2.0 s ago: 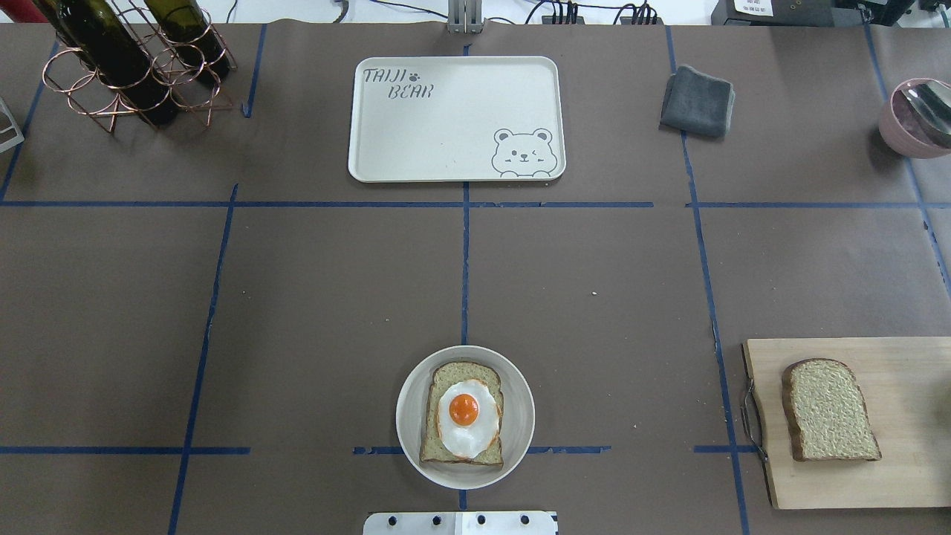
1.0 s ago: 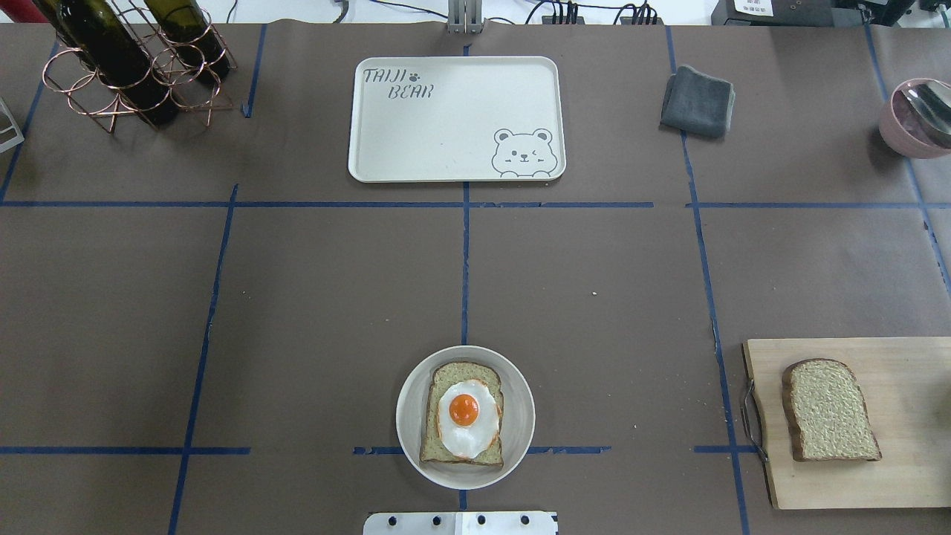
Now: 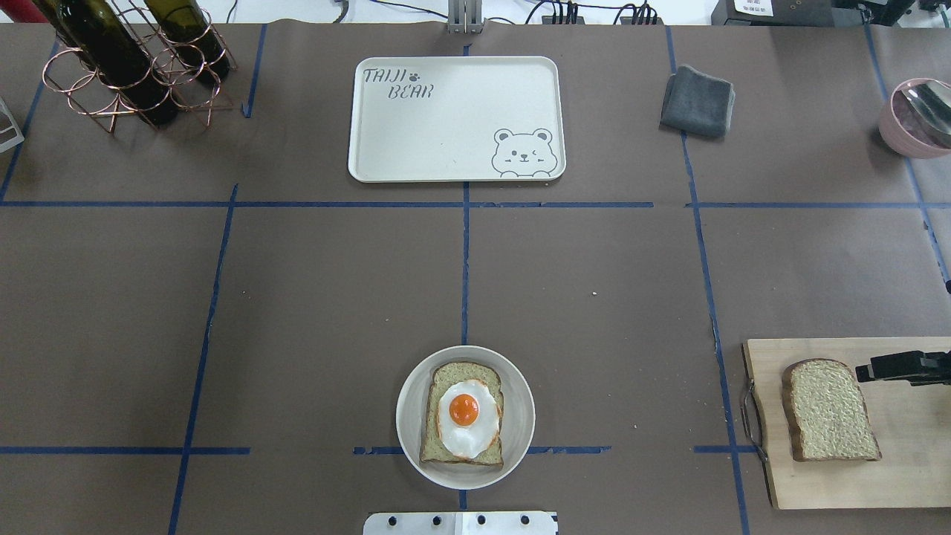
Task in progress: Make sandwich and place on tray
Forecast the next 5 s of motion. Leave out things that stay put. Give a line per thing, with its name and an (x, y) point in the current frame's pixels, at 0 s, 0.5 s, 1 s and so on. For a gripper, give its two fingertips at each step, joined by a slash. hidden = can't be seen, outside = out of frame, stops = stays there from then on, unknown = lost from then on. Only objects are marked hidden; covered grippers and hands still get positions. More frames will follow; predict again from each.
plain bread slice: (831, 410) (831, 410) (831, 410) (831, 410) (827, 410) (786, 402) (631, 377) (477, 393) (469, 402) (461, 411) (462, 414)
robot's right gripper: (859, 375)/(907, 378) (849, 388)/(897, 390) (841, 401)/(884, 401) (845, 405)/(870, 405) (848, 406)/(853, 406) (820, 397)/(825, 397) (666, 370)/(669, 371) (513, 390)/(516, 391) (494, 412)/(498, 413) stops

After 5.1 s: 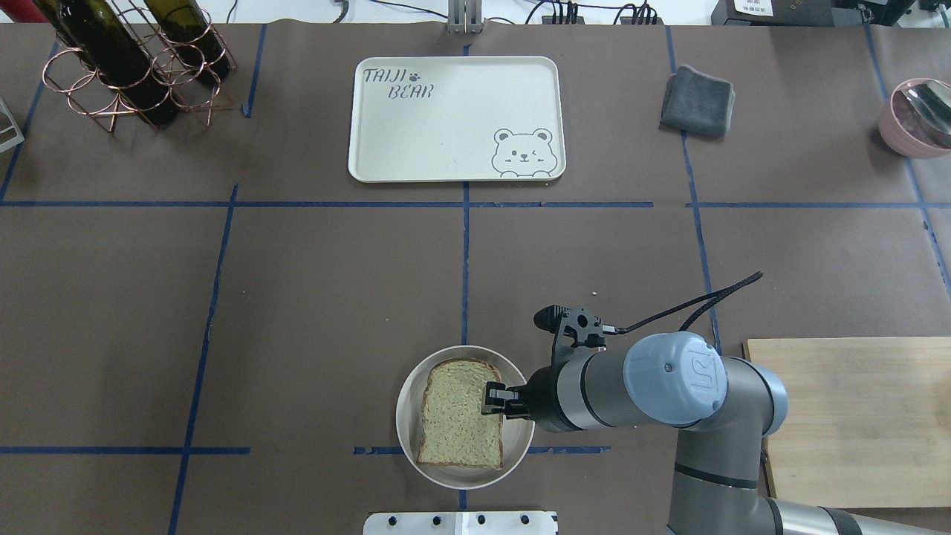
robot's left gripper: outside outside (99, 266)/(132, 270) (248, 344)/(288, 343) (336, 378)/(371, 376) (368, 387)/(399, 386) (386, 402)/(412, 401) (392, 407)/(410, 407) (397, 420)/(411, 420) (405, 426)/(415, 426) (411, 426)/(413, 426)
robot's right gripper: (492, 407)/(503, 409) (499, 394)/(551, 405) (589, 344)/(640, 363) (632, 312)/(682, 336) stops

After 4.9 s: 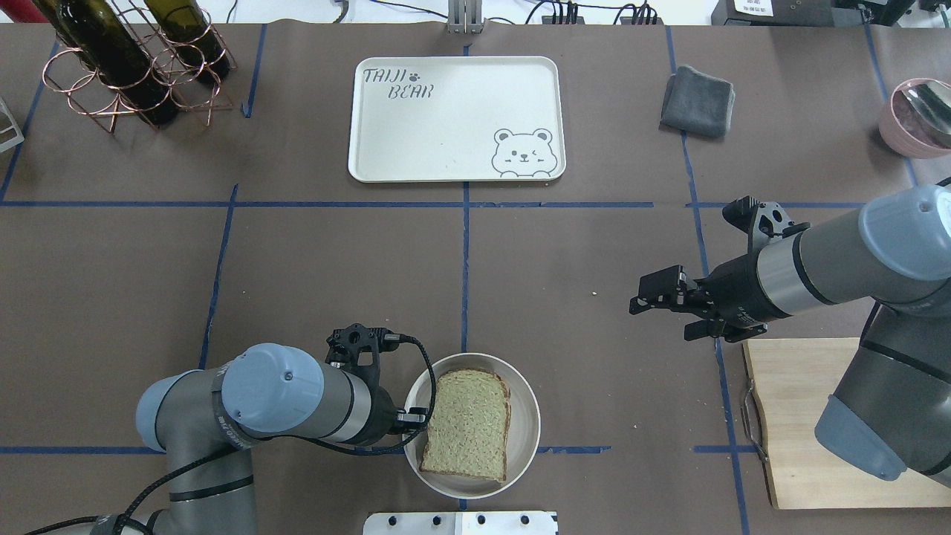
plain bread slice: (468, 425) (486, 399) (509, 332) (506, 241) (466, 134) (451, 96) stops
round white plate: (471, 425) (487, 402) (507, 338) (503, 249) (463, 142) (447, 106) stops
bread slice with fried egg: (470, 425) (486, 402) (509, 338) (504, 251) (463, 145) (447, 109) stops
robot's left gripper: (409, 426)/(414, 426) (425, 427)/(427, 426) (452, 374)/(454, 373) (475, 283)/(477, 281) (437, 169)/(438, 167) (417, 146)/(418, 144) (417, 149)/(420, 144) (397, 163)/(408, 148) (295, 228)/(310, 218) (86, 234)/(103, 237) outside
robot's right gripper: (633, 308)/(683, 332) (643, 310)/(692, 334) (701, 314)/(751, 341) (749, 311)/(800, 342) (751, 315)/(803, 346) (746, 320)/(798, 350) (743, 322)/(795, 352) (757, 313)/(809, 342) (854, 295)/(906, 313) outside outside

